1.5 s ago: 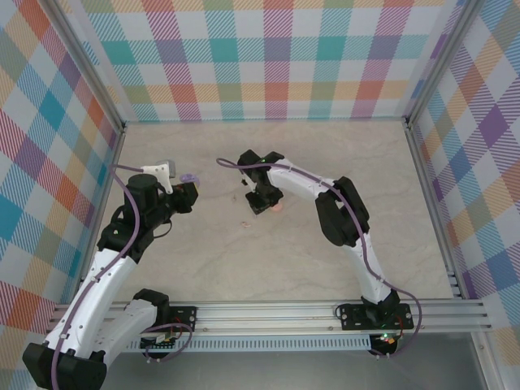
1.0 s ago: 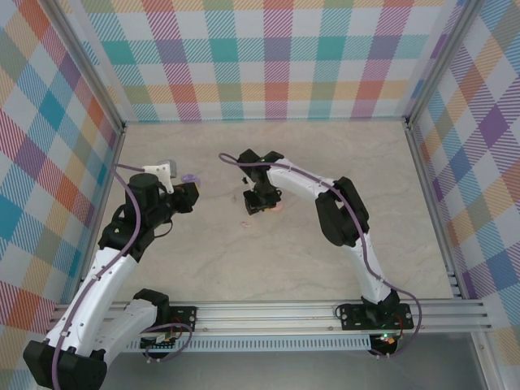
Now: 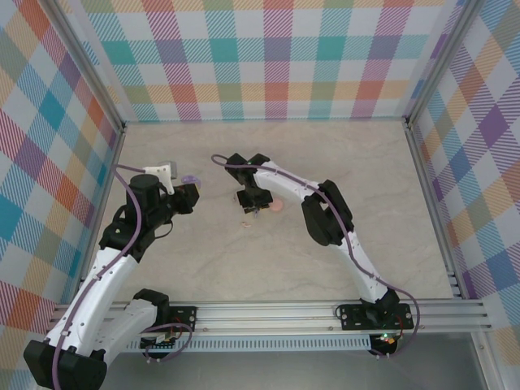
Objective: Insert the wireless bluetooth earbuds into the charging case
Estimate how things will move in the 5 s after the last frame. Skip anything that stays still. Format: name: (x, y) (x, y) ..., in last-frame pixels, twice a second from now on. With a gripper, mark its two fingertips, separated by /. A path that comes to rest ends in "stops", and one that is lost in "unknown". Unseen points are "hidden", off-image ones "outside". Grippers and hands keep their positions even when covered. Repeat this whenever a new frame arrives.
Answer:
purple charging case: (191, 182) (191, 182) (191, 183) (191, 183) (191, 183) (191, 183) (202, 185) (217, 188) (238, 194) (248, 192) (251, 190)
robot's left gripper: (191, 188)/(195, 187) (191, 188)/(195, 188) (191, 188)/(195, 188) (191, 188)/(195, 188) (191, 189)/(195, 189) (191, 188)/(195, 188) (200, 190)/(204, 190) (216, 195)/(219, 196) (237, 199)/(240, 201) (247, 195)/(250, 199) (251, 194)/(253, 198)
robot's right gripper: (251, 211)/(259, 210) (251, 212)/(257, 210) (252, 212)/(259, 210) (252, 212)/(259, 210) (252, 214)/(259, 212) (252, 214)/(257, 213) (264, 214)/(268, 213) (269, 192)/(274, 192) (262, 177)/(266, 177) (254, 181)/(258, 179) (249, 180)/(253, 177)

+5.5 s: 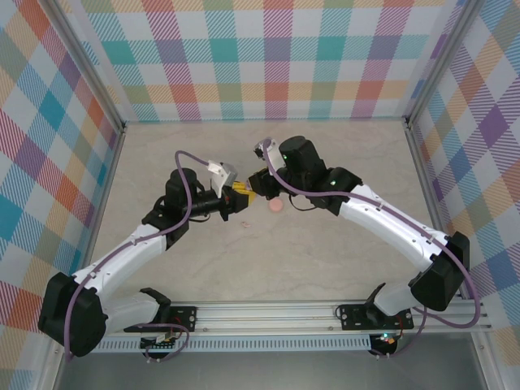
purple charging case: (252, 188) (252, 188) (252, 188) (252, 188) (254, 188) (255, 188) (260, 187) (263, 190) (269, 174) (272, 165) (265, 168)
robot's left gripper: (252, 191)/(254, 194) (252, 191)/(255, 194) (252, 193)/(255, 196) (252, 192)/(254, 195) (252, 192)/(254, 195) (253, 193)/(255, 197) (256, 191)/(258, 195) (261, 194)/(263, 197) (261, 174)/(264, 176) (271, 168)/(274, 168) (265, 169)/(269, 168)
robot's right gripper: (250, 180)/(254, 177) (250, 178)/(255, 175) (248, 181)/(252, 178) (248, 185)/(253, 181) (245, 186)/(255, 179) (266, 168)/(277, 165) (267, 179)/(271, 178) (265, 180)/(269, 180) (284, 179)/(291, 178) (293, 190)/(301, 189) (291, 194)/(299, 194)

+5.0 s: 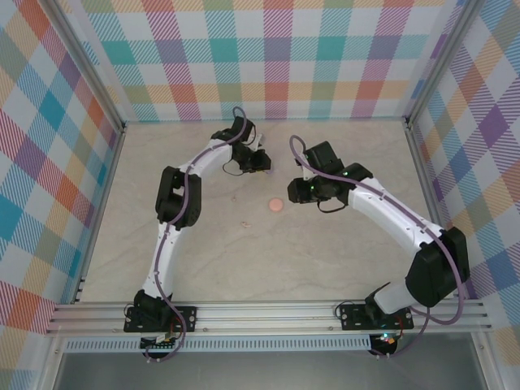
robot's left gripper: (265, 169)/(268, 168) (256, 172)/(268, 170) (243, 174)/(257, 172) (262, 210)/(269, 209) (274, 213)/(280, 211) (274, 217)/(280, 215) (274, 216)/(279, 214) (270, 214)/(276, 212) (268, 206)/(274, 204) (267, 208)/(274, 204) (270, 211)/(277, 207)
robot's right gripper: (291, 195)/(299, 194) (289, 200)/(297, 199) (284, 193)/(292, 192) (279, 188)/(283, 188) (276, 193)/(279, 193) (276, 197)/(280, 197) (282, 201)/(286, 201) (289, 204)/(293, 204) (293, 202)/(300, 203) (285, 201)/(290, 202) (283, 204)/(287, 204)

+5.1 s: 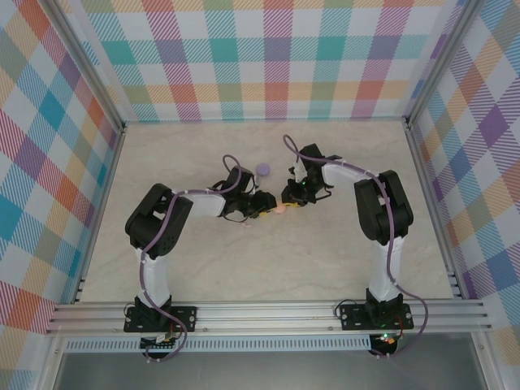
pink charging case: (279, 207) (279, 206) (278, 200) (270, 175) (272, 172) (275, 175) stops
robot's left gripper: (270, 211)/(277, 207) (273, 210)/(279, 206) (275, 208)/(278, 206) (266, 173)/(268, 173) (267, 172)/(268, 173) (271, 177)/(272, 179) (270, 176)/(273, 180) (267, 178)/(270, 184) (274, 182)/(276, 186) (275, 182)/(277, 187) (275, 187)/(276, 189)
robot's right gripper: (283, 204)/(287, 205) (282, 204)/(285, 205) (286, 205)/(292, 207) (291, 174)/(297, 175) (285, 176)/(288, 174) (277, 177)/(279, 174) (276, 179)/(277, 177) (277, 177)/(278, 175) (276, 178)/(276, 176) (276, 180)/(277, 178) (275, 184)/(275, 180)

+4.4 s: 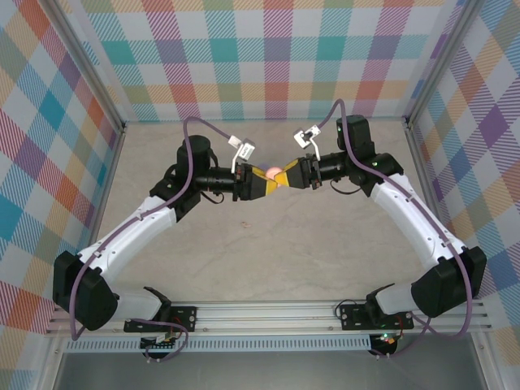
pink charging case: (275, 176) (275, 177) (275, 178) (274, 179) (274, 180) (274, 181) (274, 180) (274, 180) (274, 183) (270, 183) (259, 179)
robot's left gripper: (275, 182)/(277, 186) (275, 186)/(276, 188) (275, 186)/(276, 187) (275, 186)/(276, 187) (275, 187)/(276, 189) (275, 187)/(276, 190) (275, 186)/(276, 188) (276, 185)/(277, 188) (274, 191)/(275, 195) (272, 192)/(273, 196) (257, 185)/(259, 189)
robot's right gripper: (276, 180)/(277, 178) (275, 183)/(276, 180) (276, 182)/(279, 177) (276, 181)/(279, 176) (277, 179)/(278, 177) (277, 181)/(278, 179) (276, 185)/(279, 179) (277, 186)/(281, 180) (280, 182)/(286, 175) (288, 170)/(299, 164) (284, 182)/(295, 181)

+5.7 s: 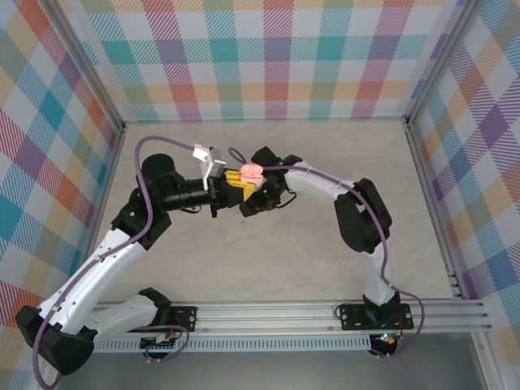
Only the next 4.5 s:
pink earbud: (246, 224) hidden hidden hidden (291, 213) (292, 213) (293, 213) (295, 212) hidden (297, 171)
robot's right gripper: (244, 215)/(254, 212) (237, 223)/(246, 219) (241, 227)/(248, 222) (248, 223)/(251, 220) (279, 212)/(284, 211) (285, 212)/(293, 210) (287, 214)/(293, 211) (289, 212)/(293, 211) (298, 199)/(301, 200) (295, 170)/(298, 171)

